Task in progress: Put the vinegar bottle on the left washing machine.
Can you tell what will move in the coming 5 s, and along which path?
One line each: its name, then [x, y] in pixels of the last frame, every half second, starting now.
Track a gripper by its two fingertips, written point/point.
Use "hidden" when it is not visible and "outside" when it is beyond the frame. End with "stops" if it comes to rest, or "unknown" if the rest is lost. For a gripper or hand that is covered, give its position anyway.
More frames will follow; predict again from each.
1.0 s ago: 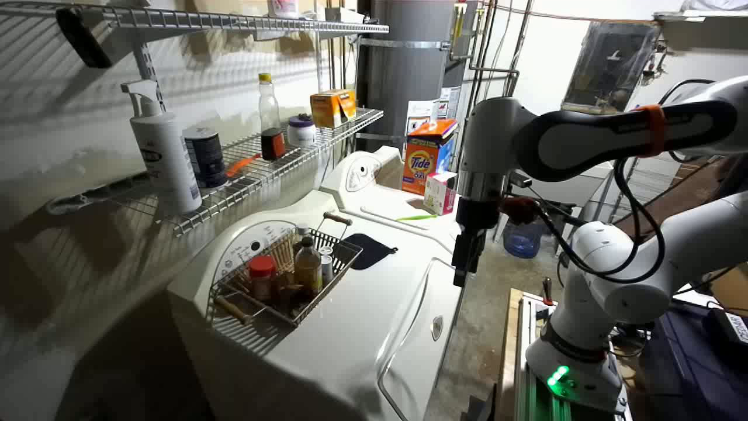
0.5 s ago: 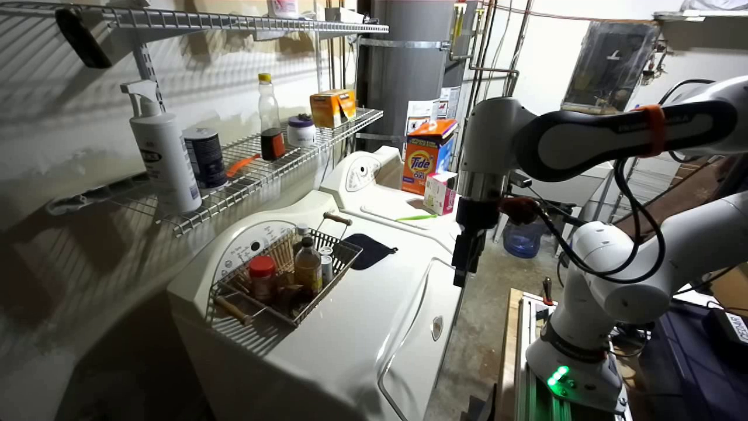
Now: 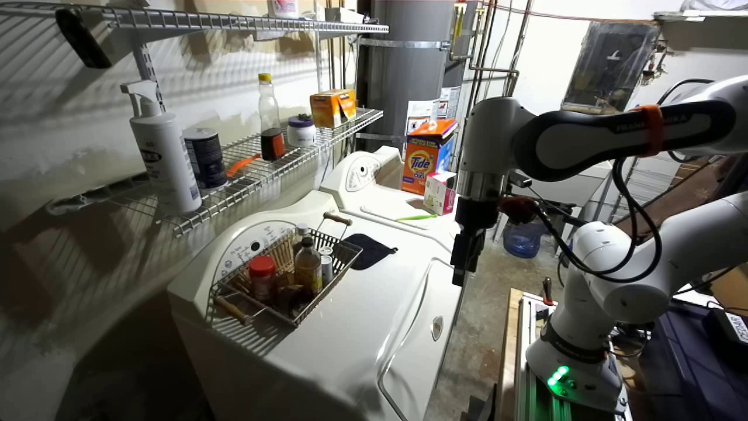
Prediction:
vinegar bottle with yellow label: [307, 269] [307, 269] [307, 269] [307, 269] [307, 269] [307, 269] [307, 269] [308, 268] [320, 245] [342, 205] [364, 179]
gripper: [470, 270]/[457, 283] [438, 250]/[421, 264] [389, 231]/[368, 246] [346, 222]/[322, 234] [328, 228]/[303, 241] [320, 231]/[298, 242] [313, 238]/[300, 245] [309, 241]/[300, 246] [321, 216]/[311, 220] [349, 172]/[337, 174] [374, 148]/[363, 148]

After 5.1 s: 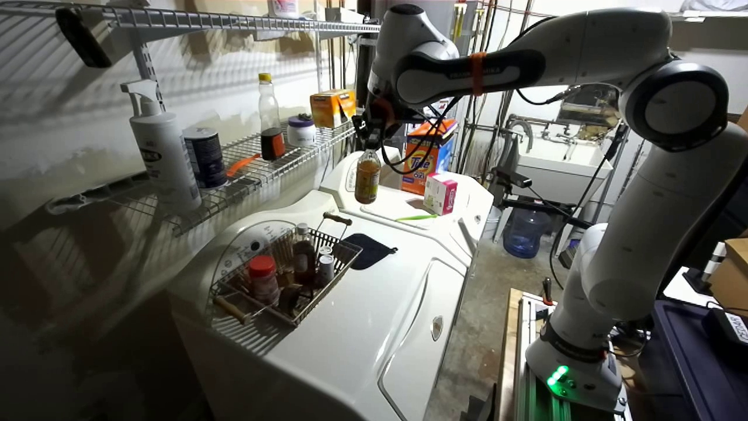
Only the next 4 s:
vinegar bottle with yellow label: [367, 175] [366, 181] [360, 188] [350, 192] [342, 199] stops
gripper: [376, 147]/[366, 147] [374, 152]/[363, 153] [367, 162]/[357, 162] [360, 168]/[351, 168] [349, 178]/[341, 178] [350, 184]/[342, 185] [350, 181]/[338, 182] [359, 172]/[336, 176] [369, 168]/[348, 178]

